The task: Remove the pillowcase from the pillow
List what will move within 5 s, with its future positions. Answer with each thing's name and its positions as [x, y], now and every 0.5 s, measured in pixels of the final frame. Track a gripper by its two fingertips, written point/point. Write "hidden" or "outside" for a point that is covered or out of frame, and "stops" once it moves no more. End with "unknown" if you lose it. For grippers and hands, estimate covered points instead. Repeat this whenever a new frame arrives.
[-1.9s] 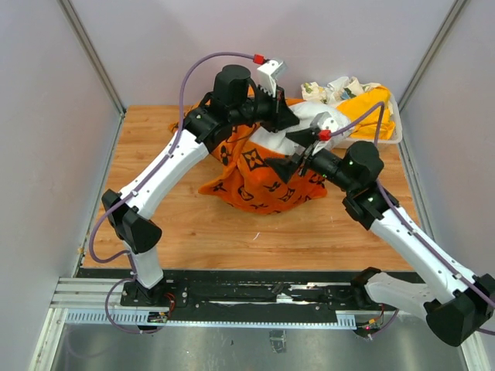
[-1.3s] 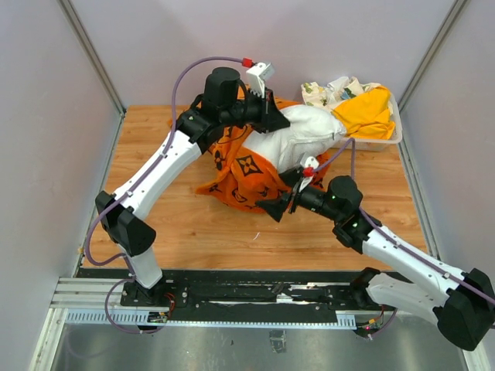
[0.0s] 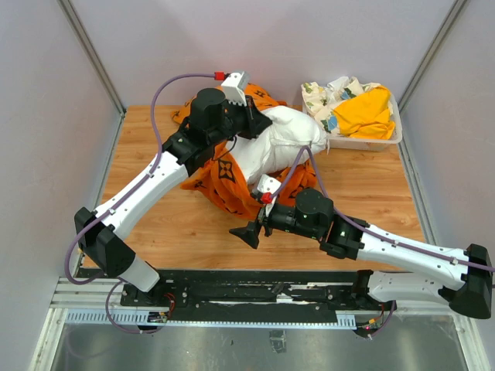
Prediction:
white pillow: [260, 139] [255, 139] [254, 142] [266, 131] [271, 128] [274, 129] stops
orange patterned pillowcase: [244, 156] [239, 152] [243, 158] [256, 157] [259, 155] stops
robot's left gripper: [270, 119]/[270, 119] [268, 127]/[268, 127] [258, 128]/[258, 128] [264, 91]/[264, 91] [288, 94]/[288, 94] [289, 92]/[289, 92] [290, 93]/[290, 93] [289, 85]/[289, 85] [291, 91]/[291, 91] [288, 96]/[289, 96] [283, 107]/[283, 107]
robot's right gripper: [228, 232]/[241, 201] [203, 234]/[213, 203] [209, 239]/[221, 211] [270, 225]/[283, 195] [248, 208]/[259, 172] [244, 171]/[256, 140] [227, 209]/[229, 181] [225, 259]/[227, 234] [240, 183]/[259, 152] [240, 167]/[258, 141] [211, 190]/[225, 160]

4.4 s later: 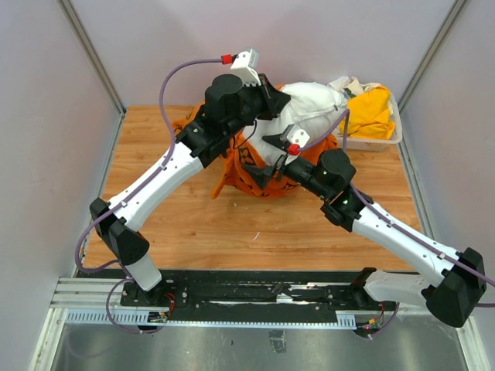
white pillow: [278, 131] [276, 129] [274, 127] [272, 125] [254, 132] [242, 138] [244, 141] [243, 142] [247, 144] [256, 151] [268, 161]
orange patterned pillowcase: [258, 151] [259, 152] [260, 153] [261, 153] [248, 154] [239, 156] [240, 157] [240, 156] [239, 146] [240, 138] [245, 145]
robot's left gripper: [289, 95]/[289, 95] [285, 107]/[285, 107] [281, 93]/[281, 93] [268, 86]/[268, 86] [241, 105]/[241, 105] [235, 106]/[236, 106] [242, 116]/[242, 116] [243, 118]/[243, 118] [257, 144]/[257, 144] [264, 162]/[282, 170] [210, 128]/[231, 132]
robot's right gripper: [242, 164]/[262, 138] [216, 184]/[230, 155] [208, 232]/[218, 204] [249, 226]/[263, 195] [281, 145]/[309, 142] [283, 145]/[312, 142] [282, 151]/[303, 158] [266, 150]/[277, 161] [268, 137]/[280, 151] [276, 150]/[283, 155] [315, 172]/[316, 172]

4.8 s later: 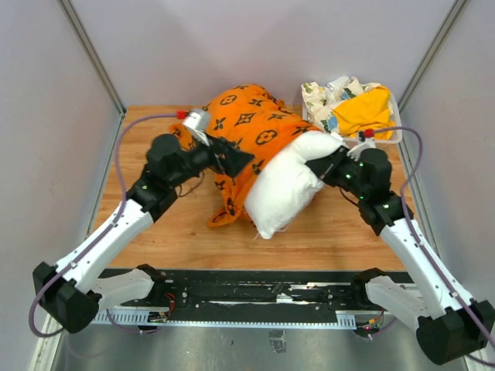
white pillow: [268, 159] [270, 165] [272, 168] [260, 173] [269, 169] [265, 160] [266, 163] [269, 169] [269, 166] [253, 169] [254, 173]
orange patterned pillowcase: [244, 144] [249, 147] [250, 148] [223, 168] [227, 173] [226, 159] [229, 161] [222, 166] [223, 168] [215, 169] [199, 176]
robot's left gripper: [235, 145]/[254, 155] [225, 130]/[245, 129] [231, 131]/[232, 131] [171, 133]/[171, 133] [136, 154]/[141, 150] [148, 152]/[172, 141] [179, 164]/[182, 163] [135, 167]/[135, 166] [134, 153]/[155, 140] [198, 135]/[213, 134] [158, 146]/[158, 146]
robot's right gripper: [308, 163]/[309, 163] [308, 182]/[309, 182] [308, 181]/[309, 181] [310, 162]/[311, 163] [341, 139]/[341, 141] [328, 140]/[328, 141] [326, 142]/[326, 143] [338, 146]/[338, 147] [335, 137]/[335, 139] [305, 146]/[306, 147] [311, 146]/[312, 147]

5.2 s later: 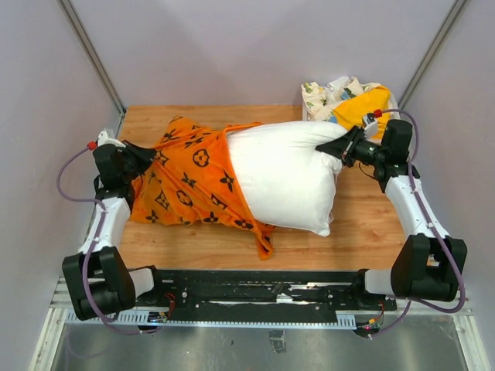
white pillow: [257, 174] [260, 171] [262, 169] [273, 170] [286, 172] [287, 172] [286, 172] [282, 175] [286, 181] [285, 176] [284, 172]
orange patterned pillowcase: [194, 179] [197, 178] [200, 177] [209, 177] [220, 178] [221, 179] [216, 177] [203, 174] [203, 180] [213, 180] [221, 180]
robot's left gripper: [150, 152]/[152, 150] [153, 115]/[177, 113] [204, 153]/[225, 154] [170, 154]/[171, 153] [145, 156]/[167, 144] [156, 155]/[172, 142] [180, 173]/[180, 173] [116, 160]/[116, 160] [91, 166]/[91, 166] [173, 143]/[191, 134] [201, 191]/[212, 188]
robot's right gripper: [319, 148]/[319, 149] [318, 141]/[318, 142] [313, 143]/[314, 144] [324, 147]/[325, 148] [350, 143]/[351, 144] [350, 143]/[351, 144] [349, 143]/[350, 144] [347, 147]/[348, 148] [355, 158]/[355, 159] [347, 142]/[347, 143] [342, 145]/[343, 146]

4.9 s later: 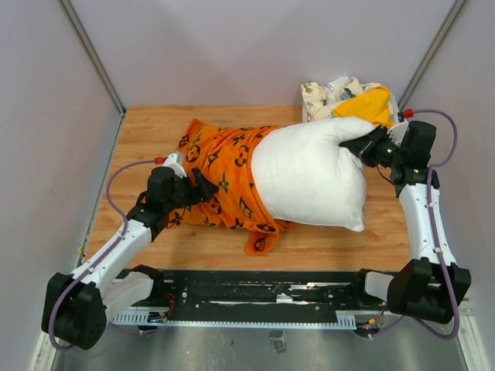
white pillow: [284, 173] [287, 167] [288, 161] [276, 164] [276, 166] [273, 172] [271, 177] [282, 180] [293, 184] [293, 183] [283, 180]
orange patterned pillowcase: [220, 181] [222, 173] [222, 166] [209, 164] [205, 170] [198, 187] [192, 199] [200, 204] [209, 209] [207, 212] [197, 212]
robot's left gripper: [200, 191]/[217, 187] [152, 182]/[154, 180] [165, 167]/[181, 154] [196, 121]/[216, 113] [197, 138]/[197, 138] [157, 174]/[160, 171] [159, 135]/[182, 125] [196, 153]/[197, 153] [157, 183]/[157, 183] [172, 145]/[192, 139] [199, 162]/[199, 162]
robot's right gripper: [342, 145]/[343, 146] [356, 141]/[356, 143] [344, 131]/[344, 132] [334, 139]/[335, 140] [332, 141]/[333, 142] [326, 139]/[327, 140] [313, 138]/[314, 139] [312, 141]/[313, 142] [358, 142]/[358, 144] [333, 137]/[334, 138] [331, 139]/[332, 140]

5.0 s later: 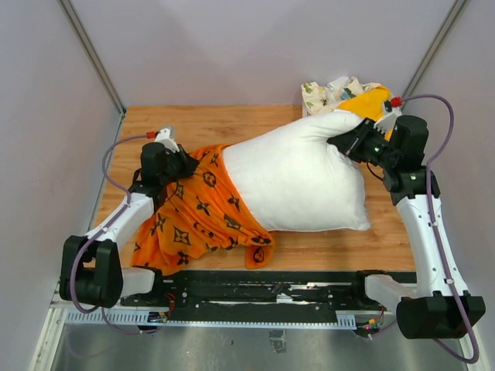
white pillow: [282, 179] [301, 175] [301, 176] [301, 176] [301, 176] [297, 173] [291, 172] [284, 174] [287, 173] [284, 173] [281, 174]
orange patterned pillowcase: [196, 213] [211, 203] [212, 193] [212, 182] [212, 174] [207, 185] [203, 187] [193, 183] [194, 183] [191, 185] [187, 186]
robot's left gripper: [196, 161]/[197, 161] [143, 170]/[153, 162] [174, 145]/[195, 143] [219, 184]/[220, 184] [146, 170]/[146, 170] [195, 150]/[215, 151] [216, 161]/[228, 161] [148, 176]/[152, 173] [167, 141]/[187, 136] [213, 150]/[221, 147] [165, 151]/[168, 149]
robot's right gripper: [331, 139]/[333, 140] [358, 134]/[359, 135] [382, 147]/[383, 149] [387, 144]/[388, 146] [379, 153]/[381, 155] [360, 141]/[361, 143] [360, 142]/[361, 144] [353, 151]/[355, 152] [360, 144]/[362, 145] [356, 142]/[358, 144] [348, 147]/[349, 148]

